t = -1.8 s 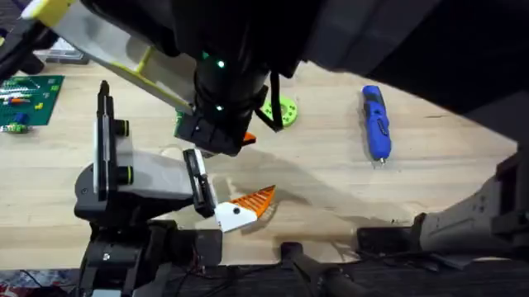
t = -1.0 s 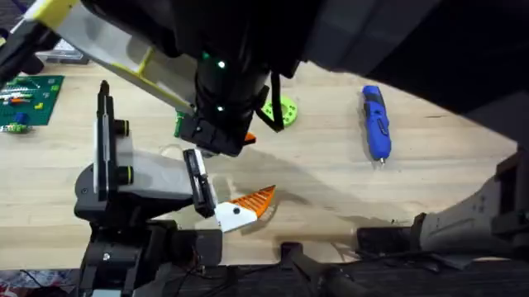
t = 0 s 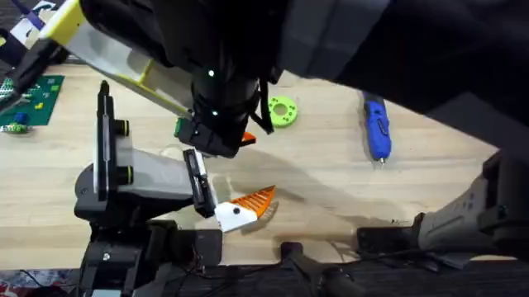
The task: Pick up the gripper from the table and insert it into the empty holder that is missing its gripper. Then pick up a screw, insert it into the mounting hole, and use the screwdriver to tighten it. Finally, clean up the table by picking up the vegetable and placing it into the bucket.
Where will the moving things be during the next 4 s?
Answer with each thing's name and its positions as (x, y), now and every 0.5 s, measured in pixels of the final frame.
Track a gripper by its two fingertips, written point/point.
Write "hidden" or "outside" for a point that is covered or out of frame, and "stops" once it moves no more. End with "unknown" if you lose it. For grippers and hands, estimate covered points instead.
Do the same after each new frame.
orange gripper finger: (234, 141) (234, 141) (234, 141) (234, 141) (234, 141) (234, 142) (237, 149) (240, 156) (242, 161)
robot's left gripper: (257, 141)/(275, 186) (257, 142)/(275, 186) (257, 142)/(275, 187) (257, 142)/(275, 187) (257, 142)/(275, 187) (257, 142)/(275, 186) (257, 141)/(275, 186) (257, 142)/(275, 187) (265, 163)/(265, 163)
robot's right gripper: (217, 141)/(217, 141) (217, 142)/(217, 142) (217, 142)/(217, 142) (214, 158)/(225, 128) (214, 164)/(232, 115) (220, 142)/(244, 92) (239, 140)/(262, 91) (268, 156)/(291, 109) (272, 157)/(295, 109)

